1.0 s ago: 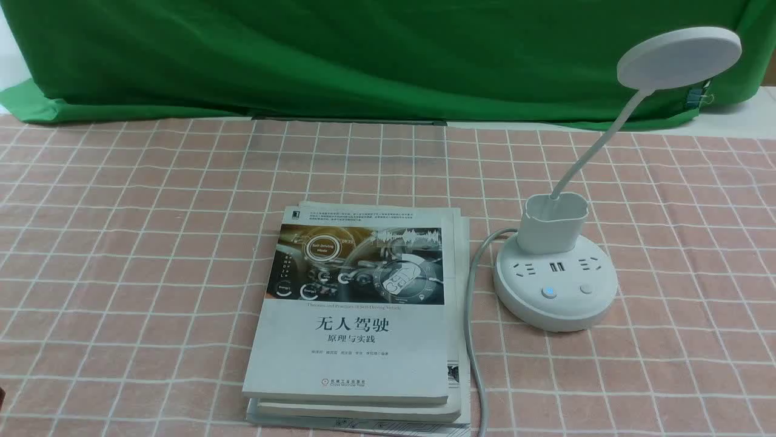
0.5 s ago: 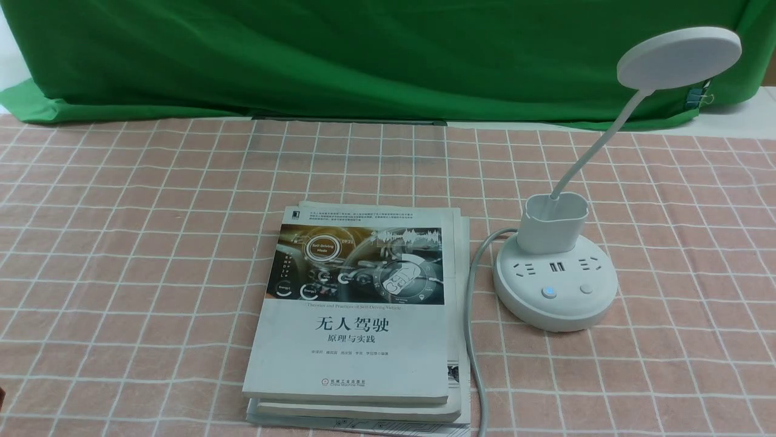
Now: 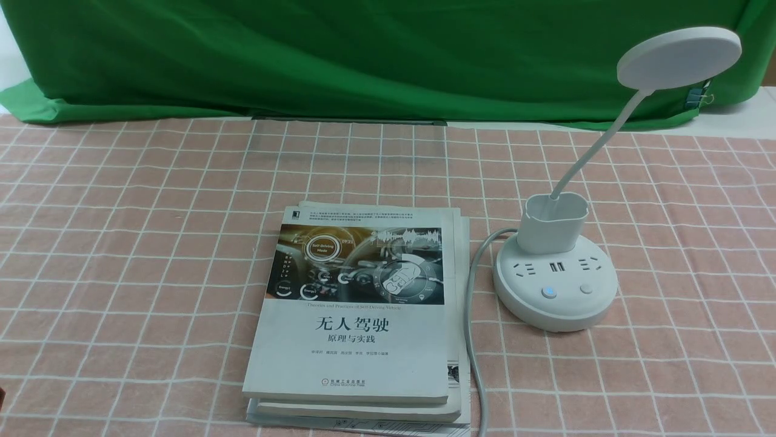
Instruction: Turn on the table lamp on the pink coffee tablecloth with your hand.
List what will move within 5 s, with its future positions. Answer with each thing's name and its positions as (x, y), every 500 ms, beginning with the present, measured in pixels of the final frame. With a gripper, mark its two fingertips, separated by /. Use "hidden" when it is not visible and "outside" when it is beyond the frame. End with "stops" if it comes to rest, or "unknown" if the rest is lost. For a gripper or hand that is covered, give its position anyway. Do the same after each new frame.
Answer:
robot's right gripper: outside outside outside outside outside outside (637, 301)/(640, 300) (593, 276)/(595, 275) (584, 275)/(586, 274) (582, 271)/(585, 271) (625, 281)/(627, 280)

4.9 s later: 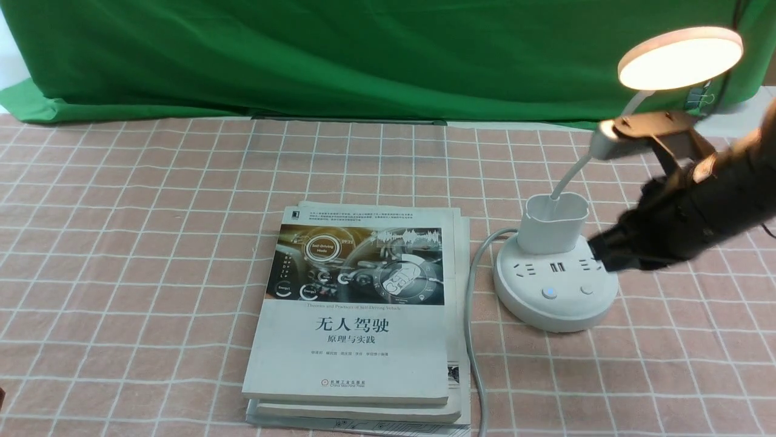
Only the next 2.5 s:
robot's right gripper: (609, 259)/(611, 258) (696, 348)/(700, 347) (770, 277)/(774, 276) outside outside outside

